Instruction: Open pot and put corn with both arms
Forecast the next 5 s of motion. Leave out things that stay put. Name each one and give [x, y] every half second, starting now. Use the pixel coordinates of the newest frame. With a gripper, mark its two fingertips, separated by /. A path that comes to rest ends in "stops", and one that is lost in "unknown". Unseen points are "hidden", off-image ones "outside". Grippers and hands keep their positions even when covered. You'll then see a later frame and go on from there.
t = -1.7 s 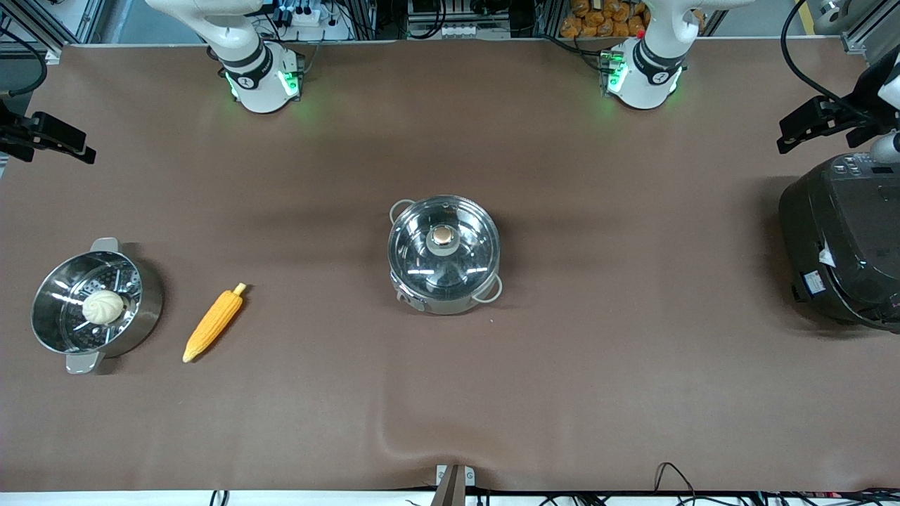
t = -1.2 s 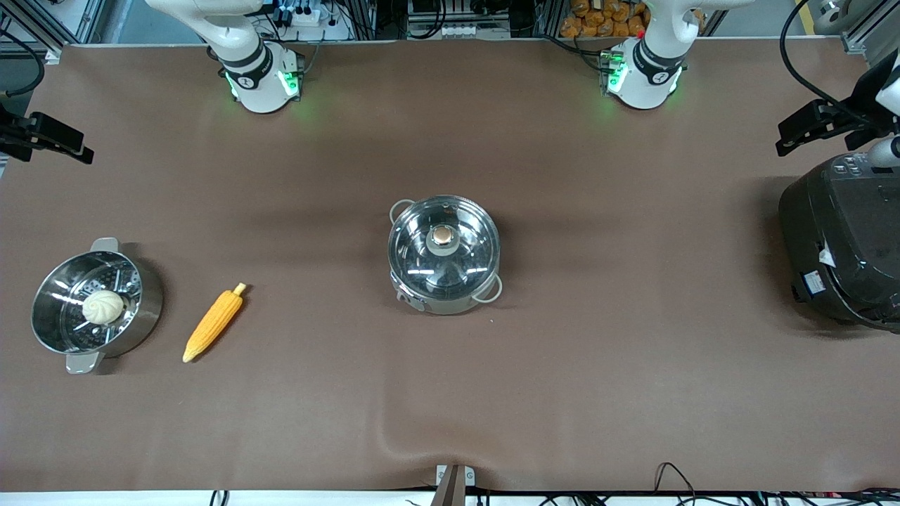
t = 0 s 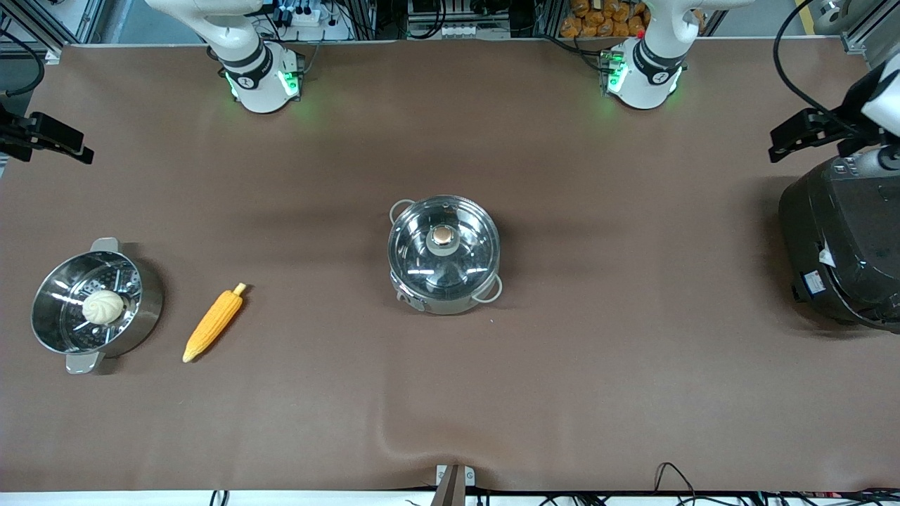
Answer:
glass pot lid with knob: [443, 246] [443, 246] [443, 246] [443, 246] [443, 246] [443, 246] [443, 246] [444, 245] [454, 241] [463, 237] [552, 237]
robot's left gripper: [775, 157]/[837, 152] [688, 180]/[745, 169] [571, 212]/[617, 190] [458, 235]/[493, 207] [439, 235]/[469, 205] [436, 244]/[464, 214] [433, 247]/[459, 219] [439, 250]/[457, 230] [439, 250]/[453, 235] [444, 242]/[459, 226] [540, 228]/[560, 212]
robot's right gripper: [33, 156]/[90, 158] [33, 156]/[90, 158] [40, 174]/[96, 176] [68, 220]/[121, 220] [94, 254]/[143, 254] [120, 290]/[165, 292] [157, 295]/[195, 306] [180, 299]/[214, 312] [194, 310]/[227, 322] [211, 313]/[234, 318] [204, 324]/[221, 324]

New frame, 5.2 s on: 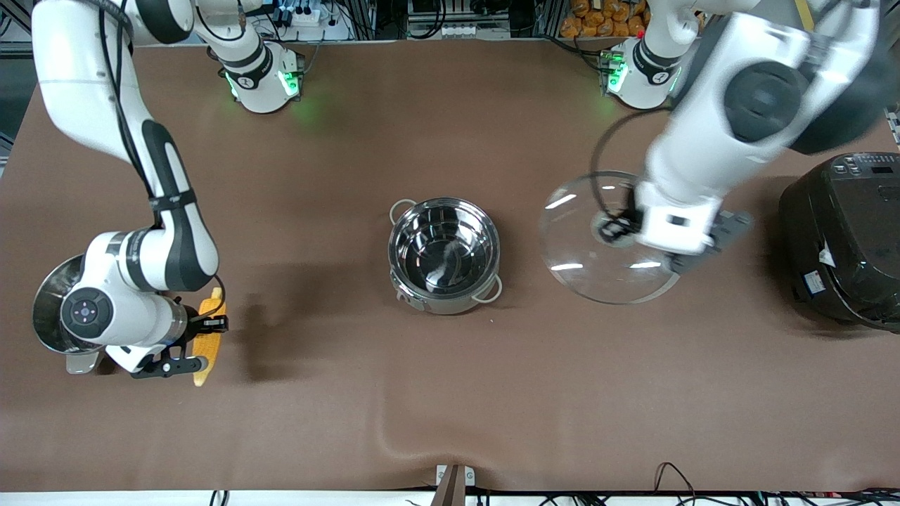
glass pot lid with knob: [612, 238] [681, 267] [665, 263] [656, 262] stops
yellow corn cob: [208, 337] [261, 326] [380, 279] [436, 259] stops
robot's left gripper: [611, 239]/[633, 224] [690, 273]/[711, 264] [666, 268]/[683, 261] [656, 264]/[673, 257] [674, 277]/[708, 262] [742, 260]/[788, 247] [774, 236]/[828, 224] [757, 227]/[813, 216] [755, 193]/[813, 184] [756, 183]/[816, 175] [752, 192]/[812, 188]
robot's right gripper: [203, 329]/[219, 327] [257, 321]/[274, 314] [396, 273]/[408, 260] [427, 261]/[436, 248] [416, 268]/[434, 244] [370, 292]/[401, 263] [250, 307]/[295, 284] [125, 242]/[178, 230] [62, 191]/[117, 189] [41, 173]/[98, 175] [34, 173]/[91, 176]

